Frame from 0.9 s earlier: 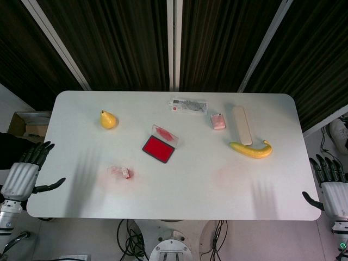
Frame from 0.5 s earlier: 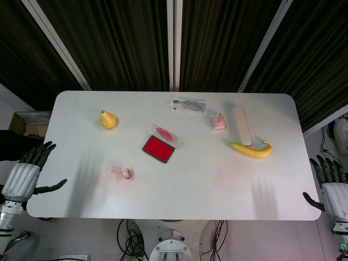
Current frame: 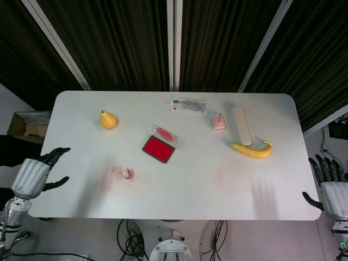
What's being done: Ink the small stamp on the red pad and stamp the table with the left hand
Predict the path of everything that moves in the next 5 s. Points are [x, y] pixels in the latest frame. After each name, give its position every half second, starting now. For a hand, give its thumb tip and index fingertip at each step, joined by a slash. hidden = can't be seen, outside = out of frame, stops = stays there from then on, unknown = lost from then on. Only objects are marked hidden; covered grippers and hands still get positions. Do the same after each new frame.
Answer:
small white and red stamp: [126, 173] [126, 173] [126, 173] [126, 173] [127, 173] [128, 173] [128, 173] [128, 172] [129, 168] [142, 156] [156, 148]
left robot hand: [69, 177]/[70, 148] [98, 175]/[109, 159] [118, 179]/[132, 168] [124, 177]/[138, 167] [127, 176]/[135, 168] [127, 174]/[134, 168] [127, 174]/[133, 168] [128, 174]/[132, 168] [128, 170]/[130, 165] [143, 159]/[143, 152] [157, 151]/[157, 144]

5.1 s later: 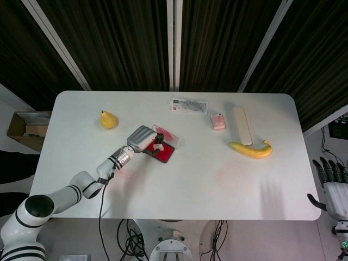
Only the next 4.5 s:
small white and red stamp: [158, 147] [158, 148] [156, 145] [132, 158] [116, 169] [113, 171] stops
left robot hand: [159, 150]/[160, 143] [158, 151]/[159, 144] [156, 147]/[157, 141] [133, 161]/[133, 155] [117, 171]/[117, 165] [115, 173]/[115, 167] [114, 173]/[116, 166] [114, 173]/[118, 166] [109, 173]/[114, 161] [93, 171]/[94, 145]
right robot hand: [308, 194]/[313, 160] [308, 194]/[313, 160] [309, 194]/[314, 160] [305, 194]/[308, 160] [301, 195]/[304, 161] [299, 196]/[302, 162] [300, 196]/[302, 162] [300, 196]/[303, 162] [301, 195]/[304, 161] [302, 195]/[306, 161]

